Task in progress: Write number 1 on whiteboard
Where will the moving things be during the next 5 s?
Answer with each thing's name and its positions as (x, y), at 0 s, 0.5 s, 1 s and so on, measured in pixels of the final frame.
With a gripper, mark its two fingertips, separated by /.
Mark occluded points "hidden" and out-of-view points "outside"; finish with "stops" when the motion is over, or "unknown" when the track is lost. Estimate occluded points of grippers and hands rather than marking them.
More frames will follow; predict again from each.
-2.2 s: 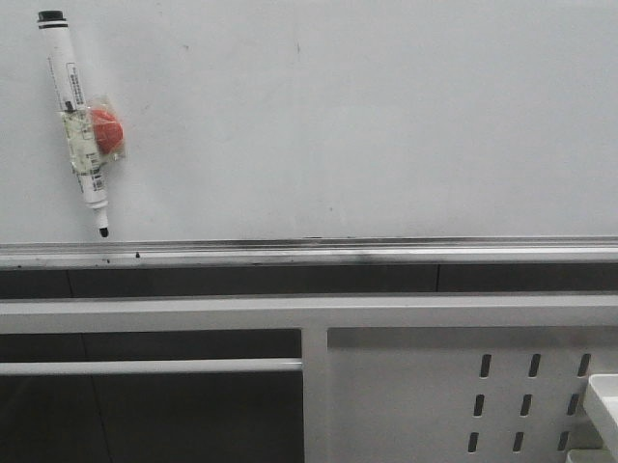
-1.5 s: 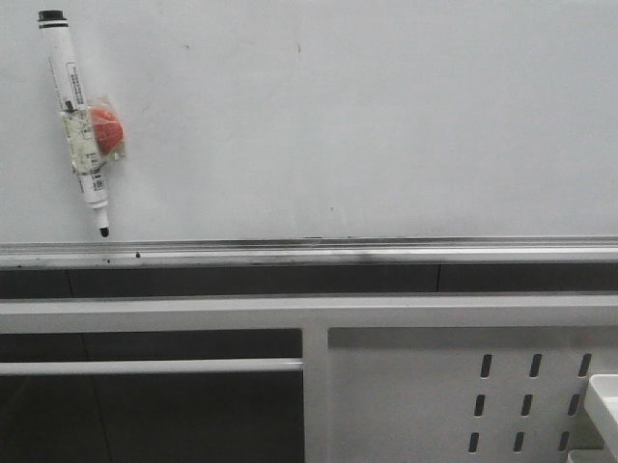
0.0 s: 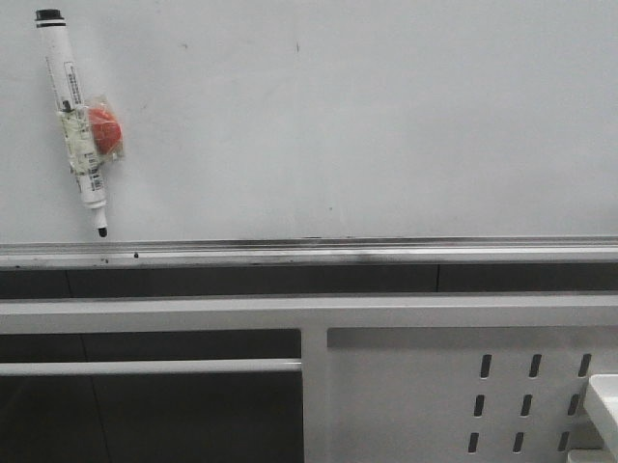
white marker with taped red magnet: (81, 123) (81, 123) (81, 123) (81, 123) (81, 123) (77, 135) (162, 166) (250, 192) (264, 180) (268, 172) (263, 165)
left gripper: outside outside outside (88, 240)/(50, 231) (130, 205)/(55, 187) (126, 204)/(89, 196) (177, 243)/(152, 222) (230, 274)/(206, 237) (229, 252)/(210, 210) (241, 239)/(220, 198) (239, 242)/(216, 198)
right gripper: outside outside outside outside outside outside outside (481, 162)/(497, 191) (263, 159)/(280, 170) (288, 69)/(248, 154) (283, 71)/(262, 145)

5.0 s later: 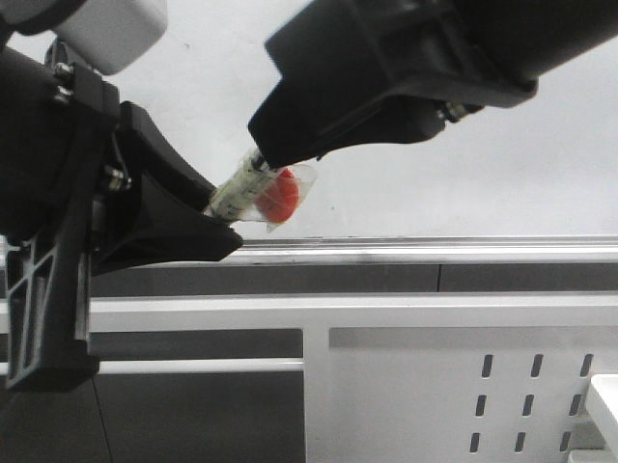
white marker with taped red magnet: (263, 165) (284, 121) (325, 80) (371, 40) (416, 0) (390, 88) (335, 174) (259, 153) (236, 80) (230, 85) (236, 85)
left gripper: (239, 242)/(216, 198) (194, 154)/(158, 76) outside outside outside outside outside outside (155, 200)/(118, 125) (230, 188)/(190, 127) (229, 184)/(195, 130)
right gripper: (283, 71)/(262, 145) (292, 74)/(297, 100) outside outside outside outside (366, 106)/(340, 150) (283, 89)/(272, 121) (235, 29)/(263, 34) (226, 36)/(256, 38) (232, 41)/(261, 41)

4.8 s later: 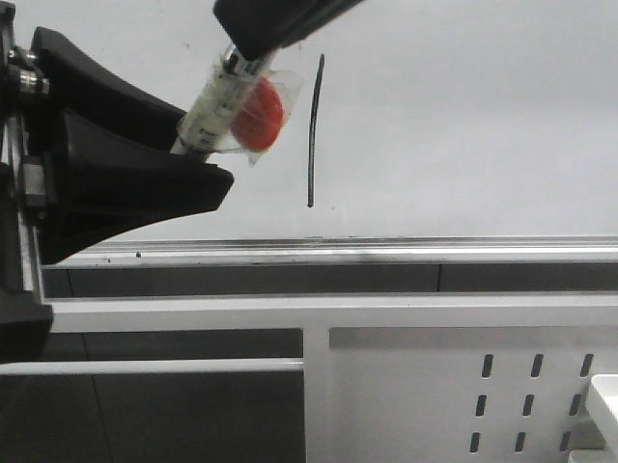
white marker with taped red magnet: (236, 83) (237, 87) (238, 90) (178, 62) (56, 41) (99, 72) (117, 109) (118, 130) stops
left gripper: (230, 184)/(194, 128) (229, 182)/(197, 133) (228, 181)/(198, 136) (187, 155)/(152, 127) (61, 160)/(95, 118) (119, 168)/(136, 142) (146, 196)/(151, 176) (155, 217)/(153, 194) (162, 222)/(167, 195) (96, 211)/(70, 199) (49, 200)/(18, 194)

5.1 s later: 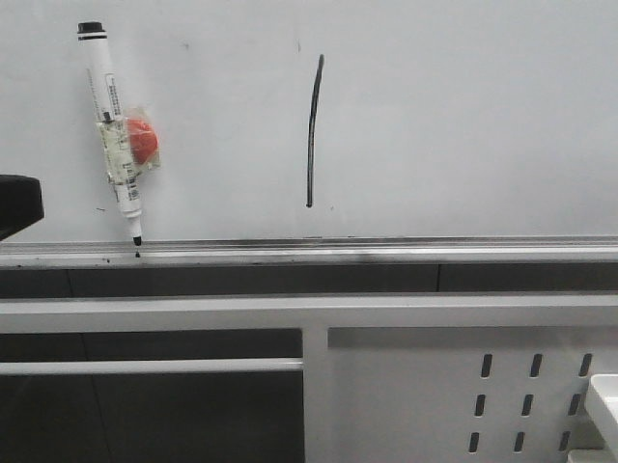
left gripper: (42, 198)/(12, 193) (130, 200)/(113, 190) outside outside outside outside outside outside outside outside outside

